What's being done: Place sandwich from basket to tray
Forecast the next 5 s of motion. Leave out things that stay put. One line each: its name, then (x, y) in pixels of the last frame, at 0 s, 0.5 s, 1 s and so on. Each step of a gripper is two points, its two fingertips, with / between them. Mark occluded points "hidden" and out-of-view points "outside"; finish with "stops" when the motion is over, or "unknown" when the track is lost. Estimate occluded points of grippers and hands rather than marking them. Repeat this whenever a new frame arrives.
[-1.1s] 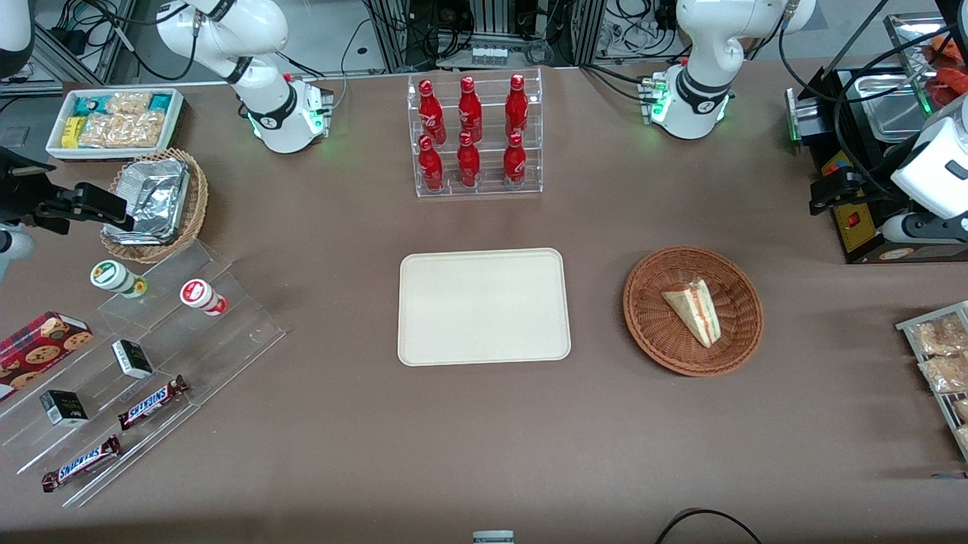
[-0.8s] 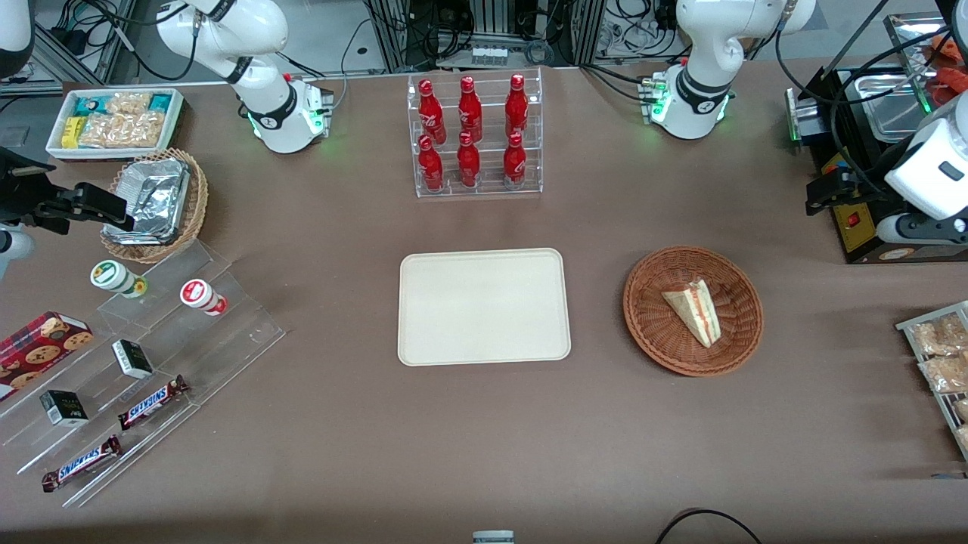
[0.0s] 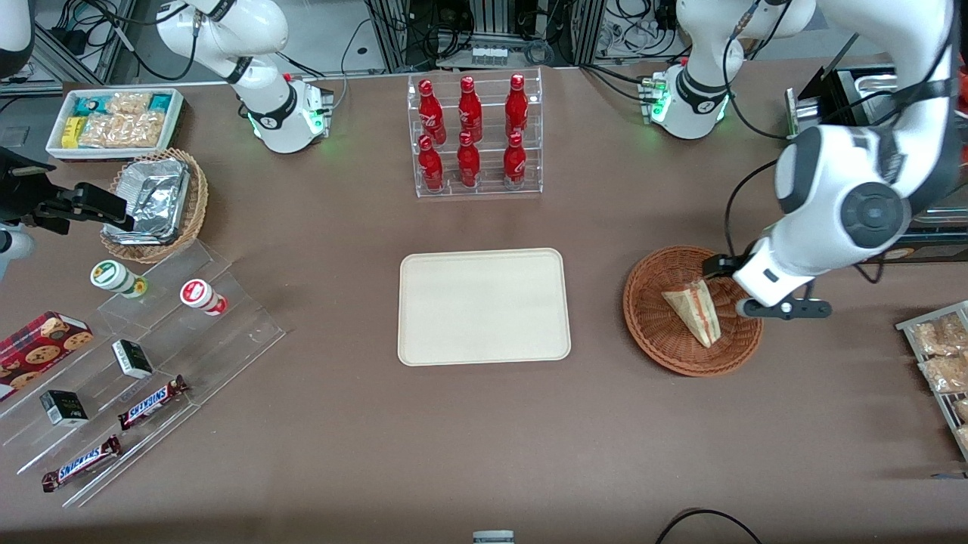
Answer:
triangular sandwich: (694, 311) (694, 311) (694, 311) (694, 311) (694, 311) (692, 311) (671, 314) (650, 316) (570, 313) (508, 310) (490, 310)
gripper: (713, 275)/(762, 275) (694, 292)/(733, 276) (681, 300)/(712, 277) (674, 299)/(706, 276) (674, 302)/(705, 280) (680, 300)/(698, 288) (690, 296)/(697, 292) (648, 285)/(655, 283) (566, 282)/(573, 281) (501, 283)/(507, 282) (484, 285)/(491, 284)

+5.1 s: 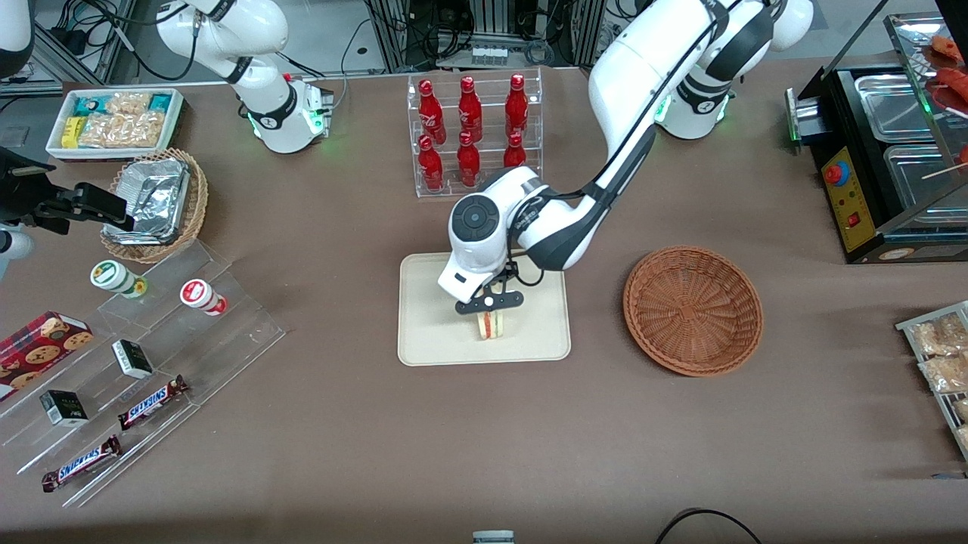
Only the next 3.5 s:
gripper: (484, 287)/(491, 285) (484, 289)/(490, 288) (472, 293)/(498, 288) (474, 286)/(518, 280) (557, 294)/(606, 287) (636, 286)/(688, 285) (716, 251)/(771, 255) (794, 214)/(856, 218)

